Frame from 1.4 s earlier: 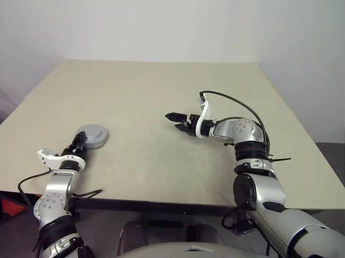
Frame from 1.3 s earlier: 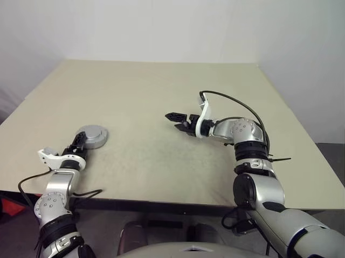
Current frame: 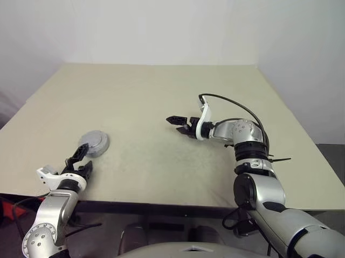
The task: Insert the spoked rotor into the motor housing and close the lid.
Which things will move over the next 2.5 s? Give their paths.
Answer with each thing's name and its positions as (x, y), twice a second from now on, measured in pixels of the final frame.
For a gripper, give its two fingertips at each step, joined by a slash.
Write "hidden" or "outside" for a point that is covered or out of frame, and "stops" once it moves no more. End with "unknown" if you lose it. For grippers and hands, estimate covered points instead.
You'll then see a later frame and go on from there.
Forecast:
left gripper: (88, 143)/(91, 161) (111, 139)/(109, 151) (132, 134)/(124, 138) (153, 128)/(139, 125) (150, 126)/(136, 124) (149, 125)/(135, 123)
right gripper: (165, 119)/(176, 128) (173, 127)/(181, 130) (182, 136)/(188, 131) (191, 146)/(194, 132) (188, 142)/(192, 129) (185, 138)/(190, 125)

